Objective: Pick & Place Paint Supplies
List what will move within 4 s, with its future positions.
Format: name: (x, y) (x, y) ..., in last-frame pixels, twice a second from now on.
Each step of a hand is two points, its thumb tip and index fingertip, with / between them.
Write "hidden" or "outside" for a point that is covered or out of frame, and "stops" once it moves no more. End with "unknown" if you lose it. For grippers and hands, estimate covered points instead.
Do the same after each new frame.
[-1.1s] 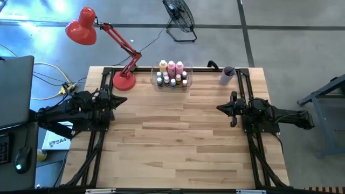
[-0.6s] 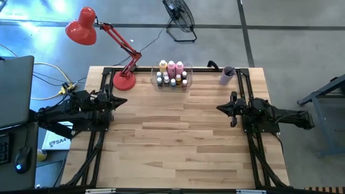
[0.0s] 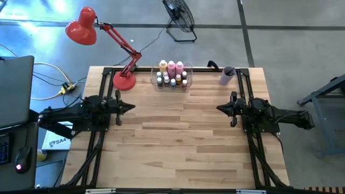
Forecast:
human hand: outside outside outside outside (21, 180)/(15, 165) (29, 174)/(24, 159) (34, 169)/(29, 155) stops

